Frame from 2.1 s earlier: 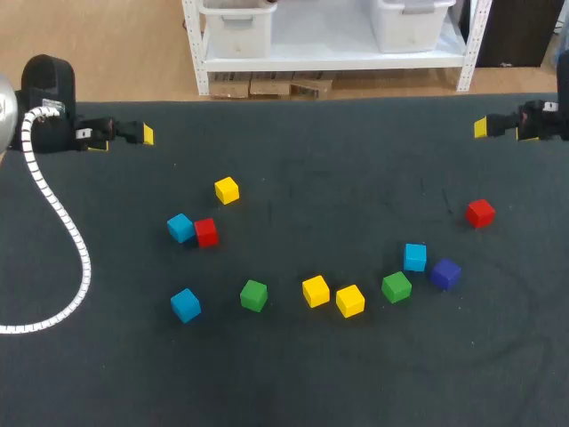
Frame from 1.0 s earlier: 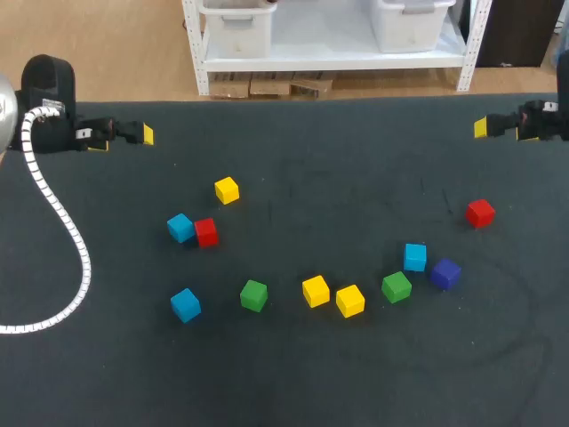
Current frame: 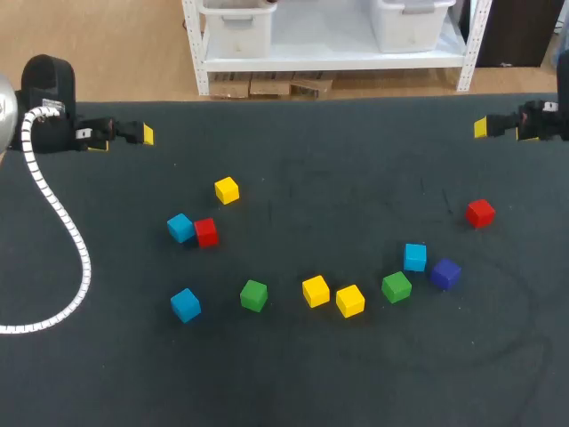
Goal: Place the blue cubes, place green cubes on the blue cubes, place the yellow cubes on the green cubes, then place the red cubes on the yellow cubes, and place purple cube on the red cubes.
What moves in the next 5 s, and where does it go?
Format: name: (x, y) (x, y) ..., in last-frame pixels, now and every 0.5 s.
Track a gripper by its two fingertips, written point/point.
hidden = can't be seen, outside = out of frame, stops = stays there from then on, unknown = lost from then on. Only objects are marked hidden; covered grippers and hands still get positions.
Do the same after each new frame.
blue cube: (415, 257) (415, 257) (415, 257) (415, 257) (415, 257) (413, 255) (410, 251) (397, 230) (369, 210) (360, 202) (361, 205)
robot's right gripper: (479, 133)/(518, 136) (455, 181)/(489, 163) (448, 245)/(467, 203) (439, 266)/(434, 217) (423, 265)/(413, 222) (418, 264)/(415, 232) (418, 260)/(417, 246) (407, 237)/(403, 222) (375, 213)/(371, 199) (368, 209)/(365, 197) (368, 212)/(366, 201)

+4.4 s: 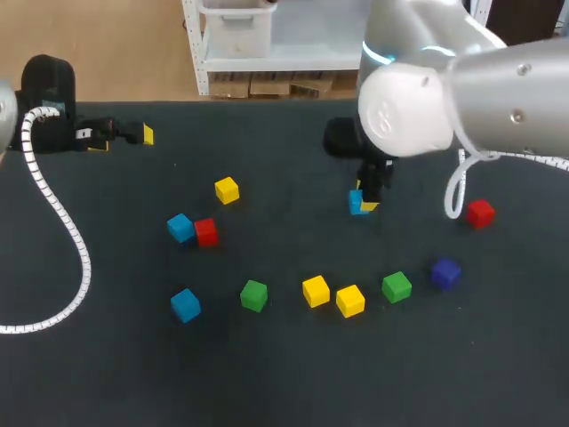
robot's right gripper: (367, 208)/(364, 196) (368, 211)/(366, 200) (369, 214)/(367, 202) (370, 221)/(365, 191) (378, 197)/(379, 168) (397, 169)/(403, 142) (422, 142)/(434, 121) (435, 121)/(450, 103) (449, 125)/(464, 105) (468, 125)/(484, 108) (472, 129)/(488, 112)

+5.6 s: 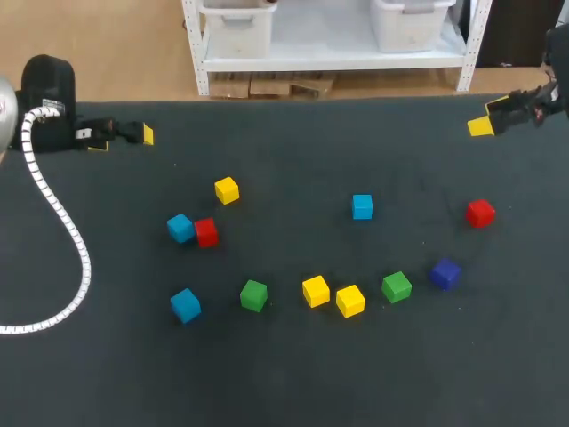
blue cube: (186, 305) (186, 305) (186, 305) (186, 305) (186, 305) (186, 305) (187, 302) (195, 285) (228, 254) (268, 220) (303, 194)
robot's left gripper: (106, 145)/(148, 140) (130, 154)/(176, 165) (156, 241)/(200, 267) (168, 274)/(201, 306) (169, 287)/(206, 324) (161, 294)/(199, 328) (174, 295)/(198, 316) (184, 288)/(194, 300) (204, 205)/(208, 219) (266, 180)/(266, 193) (305, 182)/(306, 194)

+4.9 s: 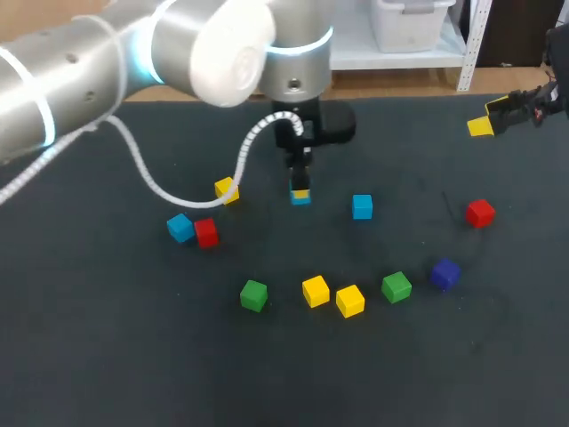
blue cube: (300, 192) (315, 202) (328, 205) (334, 205) stops
robot's left gripper: (300, 182)/(300, 194) (316, 193)/(318, 204) (328, 195)/(330, 206) (337, 197)/(339, 208) (338, 197)/(340, 208) (338, 197)/(340, 209) (339, 196)/(340, 208) (336, 191)/(339, 211) (331, 179)/(338, 214) (287, 162)/(305, 193) (220, 177)/(250, 205)

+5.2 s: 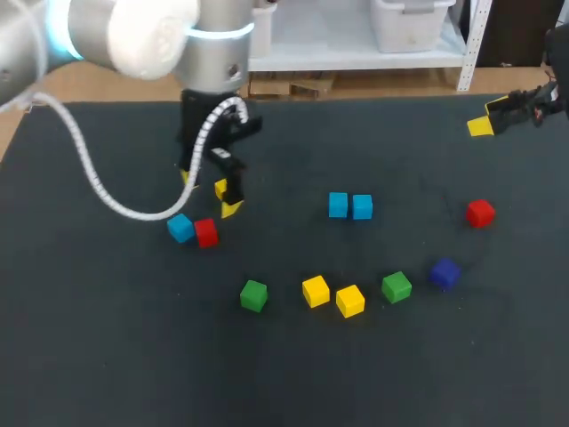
blue cube: (181, 228) (181, 228) (181, 228) (180, 228) (182, 224) (214, 203) (259, 186) (293, 190) (308, 196) (314, 199) (316, 201)
robot's left gripper: (192, 187)/(225, 212) (161, 200)/(195, 224) (157, 213)/(191, 238) (160, 215)/(191, 239) (171, 222)/(182, 231) (201, 186)/(208, 198) (268, 181)/(267, 194) (294, 183)/(293, 195) (309, 189)/(310, 200) (314, 192)/(315, 203) (316, 193)/(317, 205)

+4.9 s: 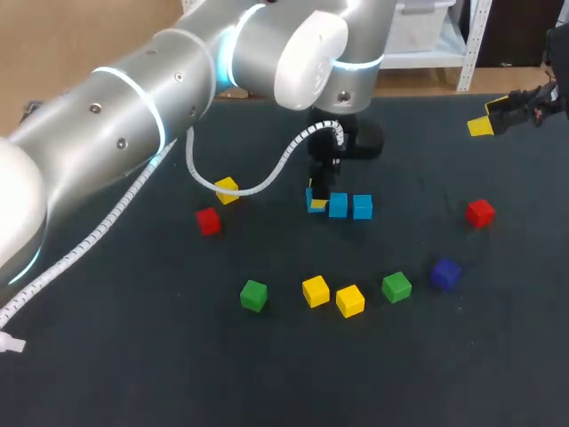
robot's left gripper: (316, 193)/(317, 204) (318, 194)/(318, 205) (318, 198)/(318, 209) (317, 200)/(318, 211) (313, 184)/(317, 216) (279, 155)/(294, 187) (221, 158)/(252, 186) (215, 191)/(254, 217) (215, 224)/(264, 245) (226, 258)/(279, 275) (228, 279)/(280, 294)

